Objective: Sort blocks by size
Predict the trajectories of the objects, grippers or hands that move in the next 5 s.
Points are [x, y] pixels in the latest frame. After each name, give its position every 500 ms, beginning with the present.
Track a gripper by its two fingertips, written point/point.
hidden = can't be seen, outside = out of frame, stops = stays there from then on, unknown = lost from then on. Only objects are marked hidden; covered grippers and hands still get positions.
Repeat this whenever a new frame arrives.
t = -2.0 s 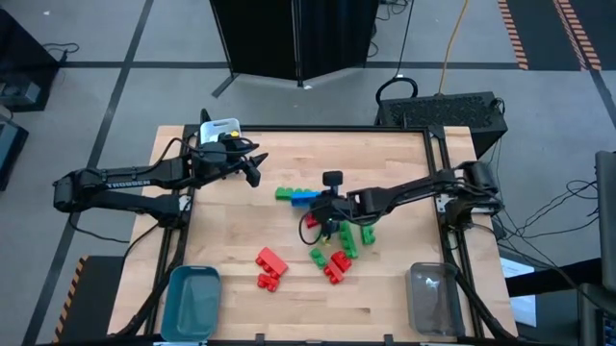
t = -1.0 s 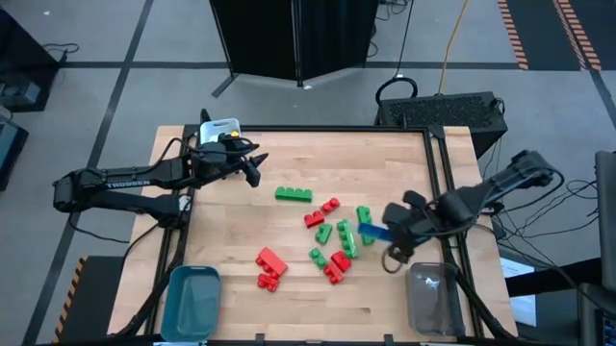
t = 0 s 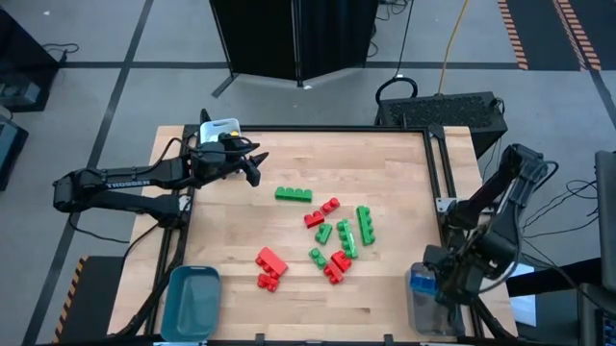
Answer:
long blue block: [425, 284] [414, 287] stops
grey plastic bin: [434, 299] [423, 296] stops
robot's left gripper: [261, 145]/[268, 153] [261, 145]/[268, 152] [264, 151]/[271, 159] [267, 159]/[273, 167] [269, 166]/[275, 175] [293, 184]/[296, 196] [297, 184]/[300, 195] [293, 178]/[299, 199] [293, 185]/[295, 203] [294, 193]/[295, 201] [301, 192]/[301, 197]
robot's right gripper: [443, 282]/[443, 282] [429, 285]/[430, 284] [410, 264]/[412, 258] [393, 245]/[396, 239] [377, 238]/[380, 233] [357, 228]/[360, 222] [362, 226]/[364, 221] [363, 227]/[365, 221] [363, 227]/[365, 221] [354, 229]/[356, 223] [353, 224]/[356, 219]

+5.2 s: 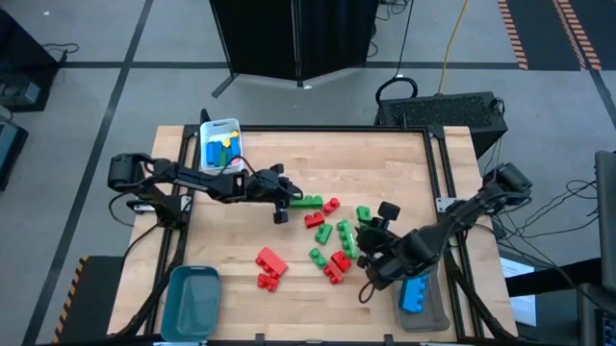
long green block: [304, 202] [304, 202] [304, 202] [304, 203] [304, 201] [306, 201] [309, 205] [310, 211] [311, 215] [321, 221] [327, 223]
robot's left gripper: [301, 193]/[302, 197] [300, 189]/[302, 202] [299, 188]/[303, 208] [302, 193]/[303, 210] [301, 195]/[302, 208] [302, 197]/[303, 205] [309, 203]/[308, 212] [308, 210]/[307, 219] [307, 212]/[306, 221] [317, 220]/[316, 228] [321, 221]/[320, 229]
robot's right gripper: [357, 226]/[359, 220] [365, 229]/[368, 223] [355, 253]/[357, 241] [347, 250]/[349, 236] [343, 244]/[346, 231] [339, 234]/[342, 224] [333, 232]/[341, 215] [338, 227]/[339, 211] [328, 226]/[327, 210] [327, 224]/[326, 211] [330, 226]/[329, 220]

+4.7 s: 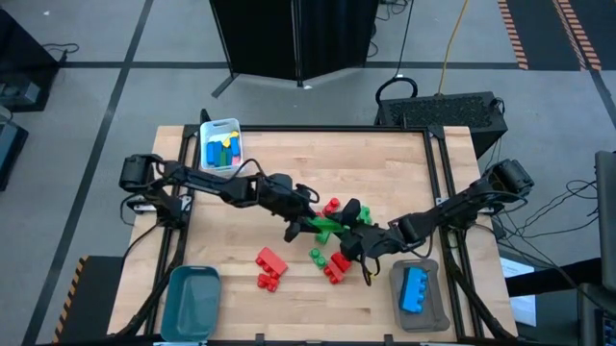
long green block: [327, 224] [327, 223] [346, 208] [387, 236] [411, 257] [423, 279] [425, 296] [424, 302] stops
robot's left gripper: [321, 222]/[320, 230] [322, 216]/[322, 226] [325, 209]/[324, 225] [324, 202]/[324, 220] [323, 201]/[324, 218] [323, 201]/[324, 218] [324, 200]/[325, 218] [324, 201]/[325, 219] [320, 200]/[323, 218] [331, 208]/[331, 227] [345, 217]/[338, 233]
robot's right gripper: [328, 226]/[327, 216] [330, 224]/[329, 218] [352, 211]/[353, 203] [394, 241]/[394, 233] [422, 263]/[420, 255] [439, 281]/[435, 273] [435, 297]/[430, 287] [429, 293]/[422, 279] [419, 270]/[415, 255] [401, 265]/[397, 250] [400, 261]/[397, 246]

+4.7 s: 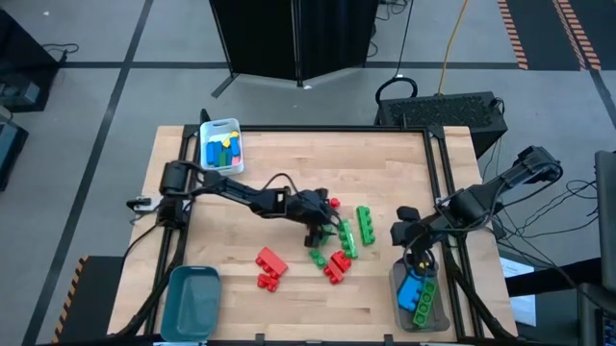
short green block: [323, 233] [323, 233] [323, 232] [321, 232] [320, 232] [318, 232] [314, 232] [310, 234] stops
robot's left gripper: [339, 215]/[336, 233] [348, 217]/[339, 232] [354, 221]/[342, 234] [352, 225]/[340, 237] [345, 221]/[334, 235] [341, 220]/[331, 234] [347, 222]/[335, 235] [342, 226]/[332, 239] [334, 225]/[330, 233] stops
robot's right gripper: [398, 262]/[394, 247] [400, 261]/[397, 246] [400, 261]/[397, 246] [400, 260]/[396, 245] [397, 256]/[394, 241] [397, 256]/[394, 241] [397, 256]/[394, 241] [396, 255]/[393, 239] [382, 240]/[382, 224] [360, 234]/[364, 219] [358, 241]/[363, 224]

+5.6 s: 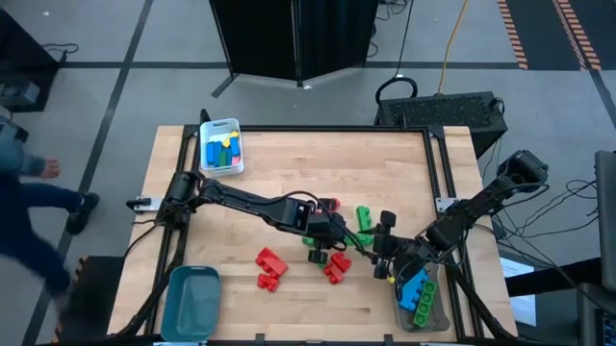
long green block: [354, 239] [356, 238] [374, 239] [419, 269] [429, 290] [425, 302] [422, 304] [418, 306] stops
robot's left gripper: [338, 230]/[336, 239] [337, 228]/[335, 241] [329, 217]/[328, 236] [330, 218]/[329, 238] [332, 218]/[330, 237] [338, 221]/[336, 240] [345, 221]/[343, 239] [354, 225]/[352, 243] [364, 228]/[357, 243] [363, 212]/[360, 228] [335, 216]/[335, 232]
robot's right gripper: [356, 248]/[358, 233] [358, 244]/[360, 233] [389, 245]/[388, 234] [443, 266]/[439, 256] [444, 293]/[440, 284] [441, 298]/[435, 289] [430, 297]/[424, 286] [429, 290]/[424, 276] [418, 273]/[413, 260] [391, 250]/[392, 236] [381, 227]/[383, 222]

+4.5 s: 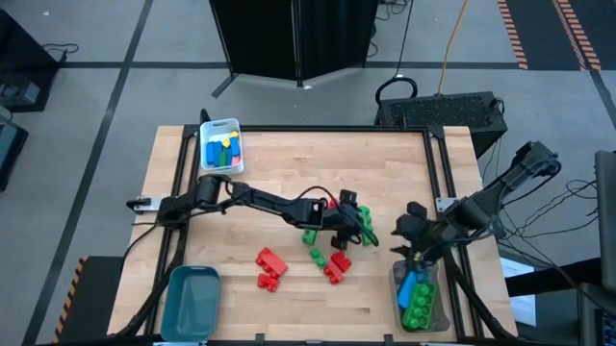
long green block: [365, 225] [365, 225] [365, 225] [355, 228] [351, 231] [350, 233] [349, 235] [350, 235] [350, 233] [352, 231] [356, 230]
robot's left gripper: [363, 212]/[360, 228] [335, 216]/[335, 232] [332, 219]/[334, 235] [324, 221]/[325, 237] [326, 224]/[324, 241] [347, 224]/[339, 239] [352, 213]/[341, 227] [351, 220]/[341, 232] [347, 222]/[339, 234] [344, 222]/[341, 229] [347, 220]/[344, 229]
robot's right gripper: [391, 250]/[392, 236] [381, 227]/[383, 222] [372, 224]/[372, 224] [360, 229]/[360, 229] [359, 236]/[359, 236] [379, 243]/[379, 243] [382, 248]/[382, 244] [381, 249]/[381, 244] [380, 249]/[381, 245] [379, 241]/[380, 236] [377, 230]/[380, 221]

